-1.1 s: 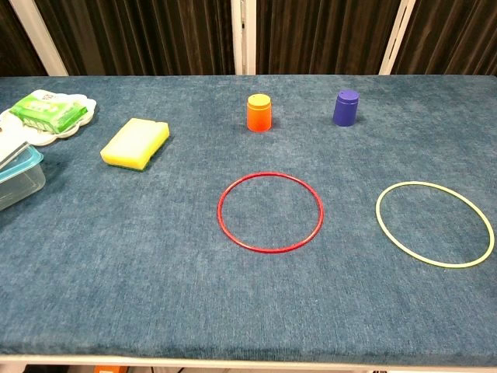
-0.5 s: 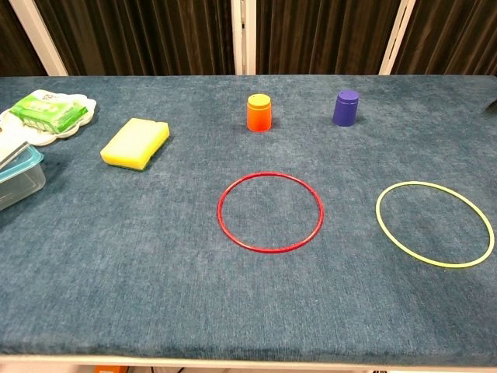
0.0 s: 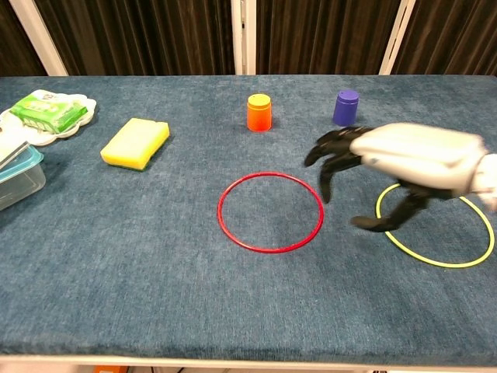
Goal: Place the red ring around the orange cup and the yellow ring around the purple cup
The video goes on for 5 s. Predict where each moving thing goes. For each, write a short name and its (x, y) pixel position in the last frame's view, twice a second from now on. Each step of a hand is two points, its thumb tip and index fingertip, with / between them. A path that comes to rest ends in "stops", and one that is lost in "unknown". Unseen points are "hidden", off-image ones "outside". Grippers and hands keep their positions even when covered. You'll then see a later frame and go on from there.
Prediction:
red ring: (270, 212) (270, 212) (272, 212) (297, 158) (301, 92) (279, 79) (276, 112) (283, 118) stops
robot hand: (353, 221)/(327, 201) (328, 237)/(313, 227) (319, 234)/(316, 230) (326, 210)/(323, 207) (327, 144)/(323, 140) (304, 120)/(299, 114) (302, 133)/(288, 115) (328, 138)/(307, 112) (434, 154)/(422, 125) (495, 227)/(480, 208) (493, 256)/(485, 247)

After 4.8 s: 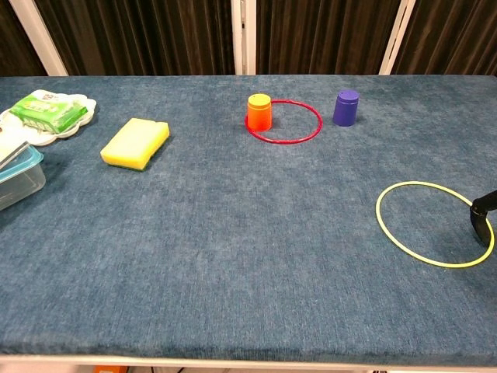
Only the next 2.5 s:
yellow ring: (435, 225) (432, 223) (436, 183) (400, 113) (365, 92) (348, 113)
robot hand: (495, 256)/(488, 244) (487, 255)/(482, 250) (481, 224)/(477, 219) (435, 151)/(431, 146) (394, 123)/(390, 119) (387, 131)/(367, 113)

